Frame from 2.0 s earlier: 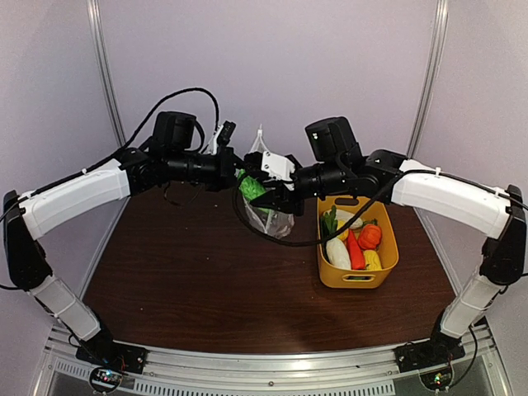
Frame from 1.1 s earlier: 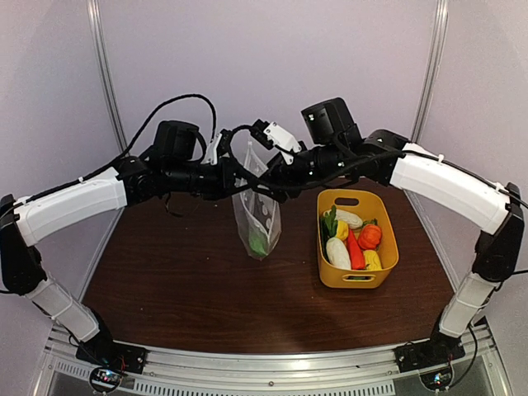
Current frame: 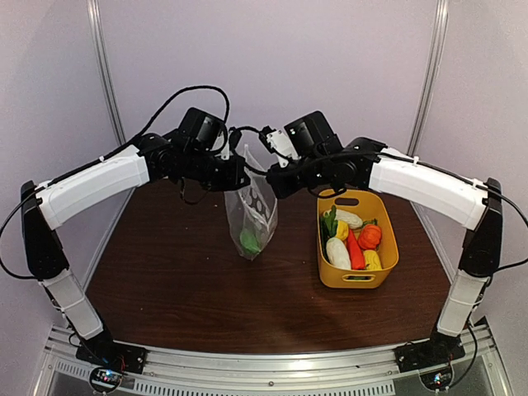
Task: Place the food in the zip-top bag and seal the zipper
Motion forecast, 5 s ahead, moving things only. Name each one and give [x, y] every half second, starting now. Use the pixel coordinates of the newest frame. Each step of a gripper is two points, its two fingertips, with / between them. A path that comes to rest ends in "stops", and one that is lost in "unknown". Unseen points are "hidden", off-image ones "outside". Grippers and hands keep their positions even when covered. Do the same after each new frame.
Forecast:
clear dotted zip-top bag: [252, 207] [256, 195] [241, 192] [223, 196] [236, 221] [241, 222] [246, 217] stops
bumpy light green gourd: [250, 242] [260, 224] [235, 219] [216, 218] [221, 229] [227, 230] [241, 232] stops
yellow toy squash: [339, 231] [339, 231] [339, 231] [339, 231] [339, 231] [339, 231] [340, 232] [342, 228] [345, 210] [296, 201] [254, 205]
robot's left gripper: [249, 182]/[249, 182] [236, 185]/[236, 185] [227, 157]/[227, 157] [211, 161]/[211, 161] [246, 213]/[246, 213] [250, 206]/[250, 206] [250, 201]/[250, 201] [250, 202]/[250, 202] [250, 203]/[250, 203] [251, 201]/[251, 201] [252, 199]/[252, 199]
robot's right gripper: [270, 180]/[271, 179] [283, 176]/[283, 175] [281, 159]/[294, 154] [333, 201]/[345, 190] [337, 234]/[349, 217] [339, 232]/[347, 221] [332, 237]/[343, 224] [339, 232]/[350, 219] [350, 219]/[359, 205] [299, 207]/[301, 186] [261, 226]/[256, 196]

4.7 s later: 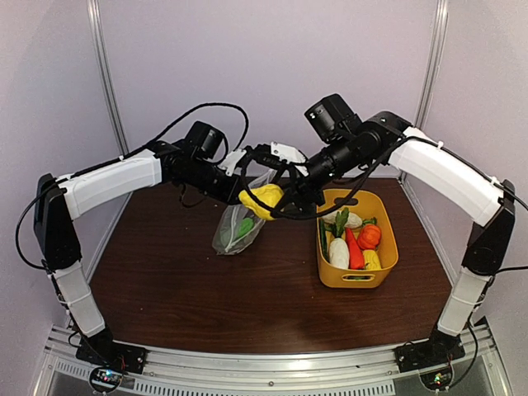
bumpy light green gourd: [241, 230] [245, 237] [243, 242] [246, 237] [247, 233] [248, 229] stops
yellow toy squash: [262, 200] [247, 208] [246, 212] [257, 232] [248, 236] [237, 239] stops
robot's right gripper: [273, 214]/[272, 190] [256, 226]/[248, 194] [255, 219]/[248, 189] [269, 236]/[260, 209] [273, 237]/[262, 203] [276, 224]/[270, 186] [333, 213]/[336, 185] [339, 236]/[346, 224] [334, 252]/[345, 245] [332, 253]/[346, 247] [330, 253]/[342, 248]

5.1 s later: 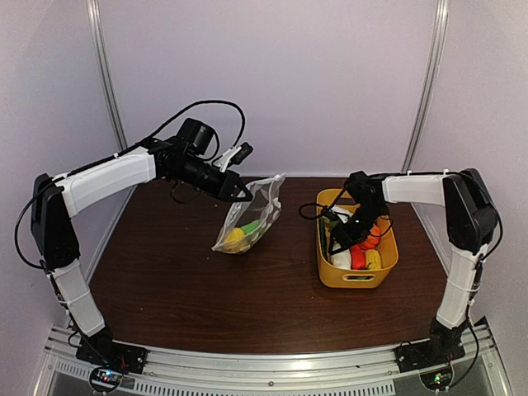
clear dotted zip-top bag: [251, 215] [251, 215] [251, 216] [251, 216] [251, 216] [251, 216] [251, 216] [253, 217] [258, 226] [244, 217] [254, 221]
bumpy light green gourd: [248, 229] [248, 229] [248, 229] [248, 229] [248, 229] [248, 229] [249, 232] [251, 233] [271, 248] [250, 233] [267, 241]
yellow toy squash: [235, 239] [235, 239] [235, 240] [235, 240] [235, 240] [235, 240] [236, 241] [237, 243] [256, 257] [233, 242] [251, 247]
smooth white radish with leaves: [339, 247] [346, 238] [344, 229] [343, 229] [341, 229] [347, 211] [331, 193] [271, 167] [221, 187] [214, 179] [211, 185]
robot's left gripper: [251, 199]/[251, 199] [251, 199]/[251, 199] [251, 200]/[251, 200] [251, 201]/[251, 201] [251, 201]/[251, 201] [251, 201]/[251, 201] [251, 203]/[251, 203] [252, 204]/[252, 204] [251, 193]/[251, 193] [245, 186]/[245, 186] [243, 188]/[243, 188]
robot's right gripper: [331, 252]/[342, 247] [338, 229]/[347, 223] [344, 220]/[355, 210] [338, 232]/[351, 223] [334, 233]/[350, 226] [341, 218]/[352, 213] [337, 193]/[344, 187] [267, 171]/[271, 155] [222, 197]/[224, 177] [212, 186]/[213, 165] [210, 193]/[210, 171]

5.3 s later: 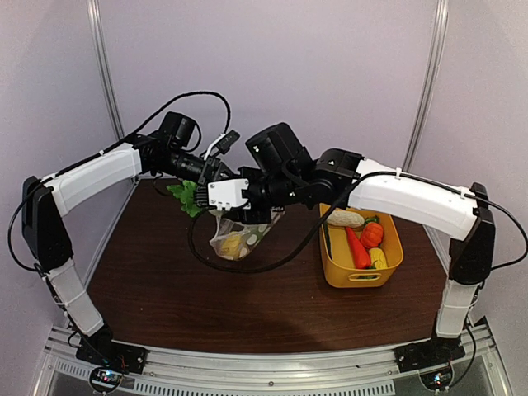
clear dotted zip-top bag: [247, 221] [252, 219] [255, 220] [257, 222] [256, 219] [252, 211] [252, 211] [251, 211] [250, 211] [256, 205] [264, 195]
bumpy light green gourd: [248, 238] [258, 234] [256, 235] [254, 237] [252, 238] hidden hidden hidden [245, 225] hidden [257, 202]
yellow toy squash: [233, 246] [250, 245] [249, 248] [249, 251] [245, 249] [239, 242] [240, 242] hidden [233, 238] [239, 235] [245, 225]
smooth white radish with leaves: [222, 206] [233, 214] [246, 210] [260, 205] [264, 208] [257, 220] [253, 223] [252, 226] [256, 227] [263, 217] [271, 202]
robot's left gripper: [245, 189]/[245, 189] [246, 189]/[246, 189] [244, 187]/[244, 187] [245, 188]/[245, 188] [245, 186]/[245, 186] [244, 186]/[244, 186] [244, 186]/[244, 186] [244, 187]/[244, 187] [245, 186]/[245, 186] [249, 180]/[249, 180] [255, 165]/[255, 165]
robot's right gripper: [225, 213]/[224, 193] [243, 221]/[241, 203] [254, 208]/[258, 190] [265, 193]/[275, 180] [253, 208]/[271, 190] [263, 188]/[282, 168] [271, 191]/[286, 177] [269, 203]/[281, 190] [267, 195]/[270, 193] [285, 177]/[285, 177] [293, 174]/[294, 174]

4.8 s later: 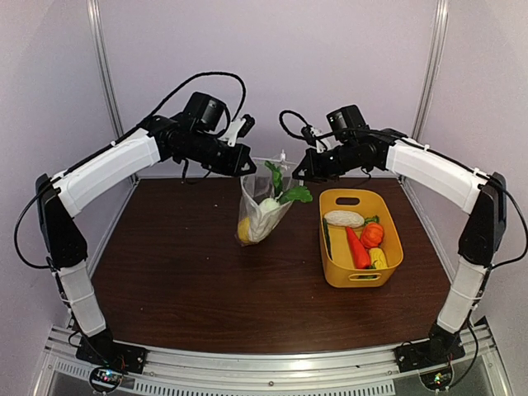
clear dotted zip-top bag: [265, 198] [266, 188] [273, 180] [262, 189] [258, 200] [258, 209] stops
yellow toy squash: [247, 230] [247, 220] [257, 216] [245, 226] [243, 232] [247, 237] stops
smooth white radish with leaves: [271, 205] [272, 196] [273, 188] [260, 205] [257, 217] [258, 227] stops
yellow plastic basket: [360, 239] [360, 239] [360, 239] [360, 239] [360, 239] [360, 239] [360, 239] [360, 239] [358, 241] [355, 247] [355, 250]
dark green cucumber: [327, 239] [327, 239] [327, 239] [327, 239] [327, 239] [327, 239] [327, 239] [327, 239] [326, 242] [323, 247] [324, 250]
red-orange toy carrot: [359, 251] [359, 251] [359, 251] [359, 251] [359, 251] [359, 251] [359, 251] [359, 251] [357, 252] [354, 259] [353, 261]
small orange pumpkin: [372, 235] [372, 235] [372, 235] [372, 235] [372, 235] [372, 235] [372, 235] [372, 235] [371, 237] [371, 244] [372, 249]
yellow toy corn: [377, 260] [377, 260] [377, 260] [377, 260] [377, 260] [377, 260] [377, 260] [377, 260] [376, 262] [372, 270] [371, 275]
robot's left gripper: [254, 171]/[254, 171] [253, 167]/[253, 167] [260, 147]/[260, 147] [251, 166]/[251, 166] [244, 183]/[244, 183] [249, 183]/[249, 183] stops
robot's right gripper: [295, 176]/[295, 176] [298, 166]/[299, 166] [304, 152]/[305, 153] [312, 159]/[326, 155] [339, 201]/[354, 175] [345, 215]/[351, 193] [345, 220]/[347, 200] [348, 225]/[350, 206] [347, 226]/[349, 207] [349, 236]/[354, 214] [348, 230]/[358, 209]

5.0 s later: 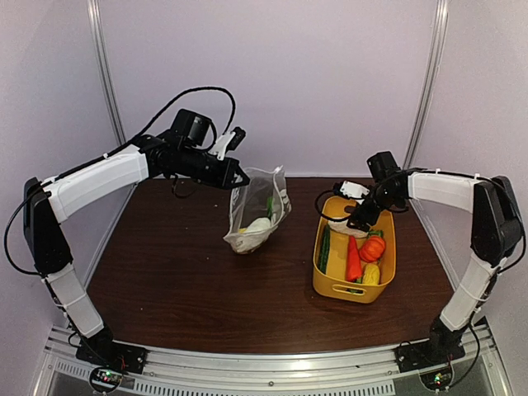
wrinkled white radish: [349, 228] [349, 228] [349, 228] [349, 227] [348, 226] [347, 225] [346, 224] [348, 216] [353, 201] [339, 178] [295, 172]
robot's left gripper: [248, 182]/[248, 182] [248, 183]/[248, 183] [248, 183]/[248, 183] [249, 184]/[249, 184] [249, 184]/[249, 184] [250, 185]/[250, 185] [250, 185]/[250, 185] [251, 185]/[252, 185] [252, 185]/[252, 185] [254, 188]/[254, 188] [256, 189]/[256, 189]
robot's right gripper: [348, 226]/[358, 205] [347, 223]/[359, 198] [348, 230]/[356, 214] [352, 237]/[359, 221] [349, 238]/[356, 224] [343, 231]/[356, 212] [345, 240]/[358, 222] [345, 231]/[351, 223] [357, 212]/[365, 202] [344, 192]/[350, 177] [295, 189]/[296, 168]

